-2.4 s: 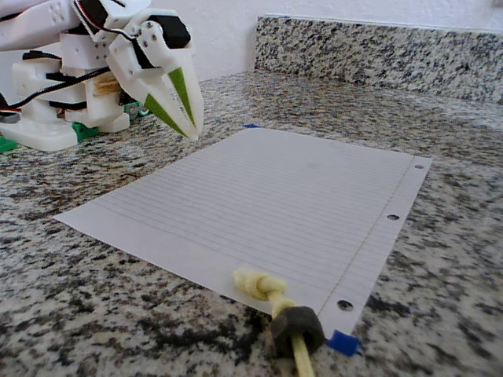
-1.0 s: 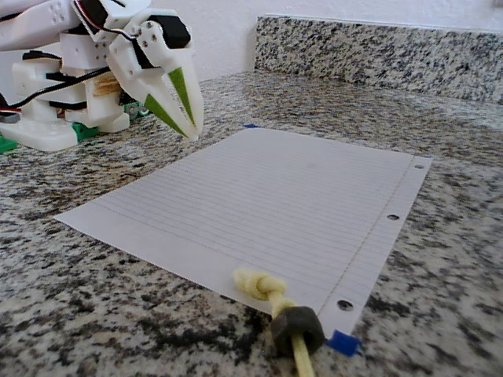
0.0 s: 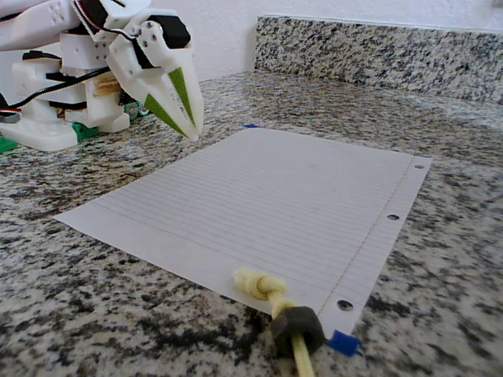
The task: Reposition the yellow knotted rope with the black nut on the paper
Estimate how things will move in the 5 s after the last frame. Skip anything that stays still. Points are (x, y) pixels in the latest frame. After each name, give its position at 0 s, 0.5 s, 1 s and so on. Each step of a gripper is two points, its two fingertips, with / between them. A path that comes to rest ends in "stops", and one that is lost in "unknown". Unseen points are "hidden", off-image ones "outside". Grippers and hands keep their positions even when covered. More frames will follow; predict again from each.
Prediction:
yellow knotted rope with black nut: (289, 327) (289, 327) (289, 327) (289, 327) (289, 327) (289, 327) (289, 327) (289, 327) (287, 327) (265, 334) (254, 325)
white gripper with green markers: (192, 141)/(197, 139) (194, 139)/(201, 136) (196, 137)/(204, 134) (208, 163)/(226, 156) (225, 208)/(258, 196) (243, 253)/(291, 236) (245, 276)/(295, 259) (243, 294)/(291, 277) (238, 306)/(287, 290) (238, 310)/(273, 298) (243, 283)/(272, 275)

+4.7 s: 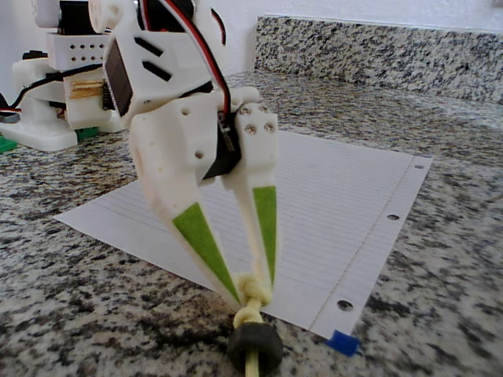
yellow knotted rope with black nut: (254, 338) (255, 317) (261, 249) (259, 206) (255, 170) (253, 156) (257, 160) (267, 171) (277, 182) stops
white gripper with green markers: (239, 310)/(267, 301) (246, 265)/(275, 258) (265, 119)/(295, 112) (266, 80)/(290, 71) (263, 68)/(280, 56) (264, 71)/(276, 58) (261, 85)/(276, 69) (249, 100)/(275, 76) (237, 115)/(274, 82) (235, 155)/(285, 133) (240, 184)/(291, 167)

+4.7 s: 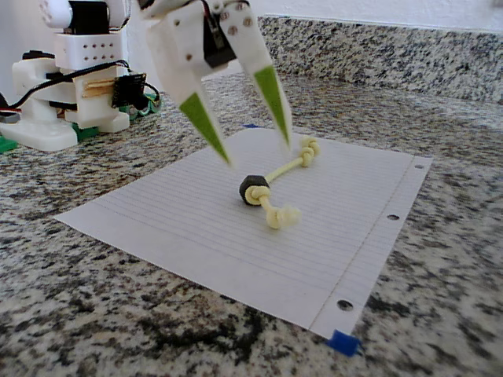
yellow knotted rope with black nut: (277, 182) (277, 182) (277, 182) (277, 182) (276, 181) (275, 179) (232, 171) (189, 163) (180, 159) (171, 155) (162, 151)
white gripper with green markers: (234, 171)/(289, 153) (244, 193)/(293, 177) (254, 215)/(296, 201) (263, 237)/(299, 225) (262, 237)/(287, 227) (262, 237)/(275, 229) (179, 154)/(195, 146) (96, 71)/(114, 63) (143, 62)/(158, 53) (189, 52)/(202, 43) (236, 43)/(246, 33)

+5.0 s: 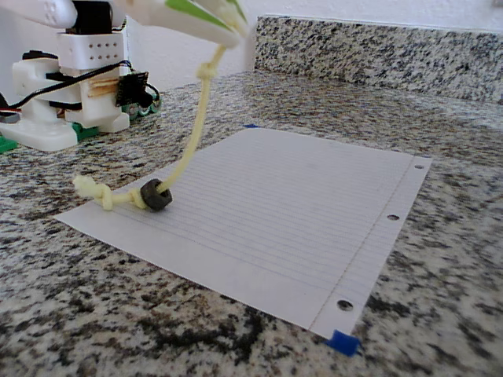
yellow knotted rope with black nut: (162, 151) (171, 157) (189, 146) (198, 152) (205, 163) (211, 174) stops
white gripper with green markers: (236, 43)/(246, 33) (265, 69)/(264, 57) (279, 65)/(276, 52) (270, 68)/(269, 56) (255, 76)/(259, 63) (240, 83)/(249, 71) (190, 115)/(198, 109) (175, 134)/(181, 130) (171, 148)/(176, 145) (169, 153)/(175, 150) (169, 153)/(174, 151)

